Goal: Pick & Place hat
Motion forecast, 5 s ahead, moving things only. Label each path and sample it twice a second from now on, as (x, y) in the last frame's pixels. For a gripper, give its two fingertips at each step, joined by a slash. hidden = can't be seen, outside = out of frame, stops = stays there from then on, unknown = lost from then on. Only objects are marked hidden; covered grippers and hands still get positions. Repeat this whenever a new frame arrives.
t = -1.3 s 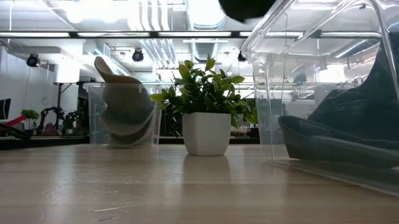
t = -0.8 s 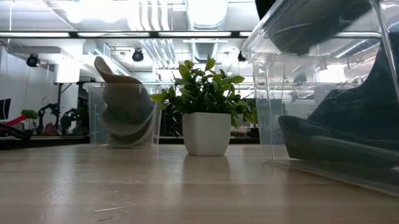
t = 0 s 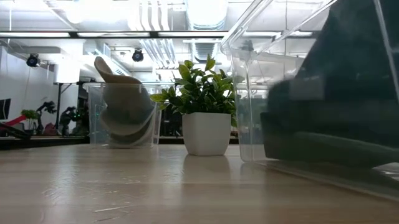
robot's left gripper: outside outside outside outside outside (97, 8)/(97, 8) (85, 13)/(85, 13) (76, 18)/(76, 18) (77, 22)/(77, 22) stops
robot's right gripper: outside outside outside outside outside (270, 10)/(270, 10) (281, 24)/(281, 24) (289, 34)/(289, 34) (286, 65)/(286, 65) (288, 75)/(288, 75) (288, 75)/(288, 75)

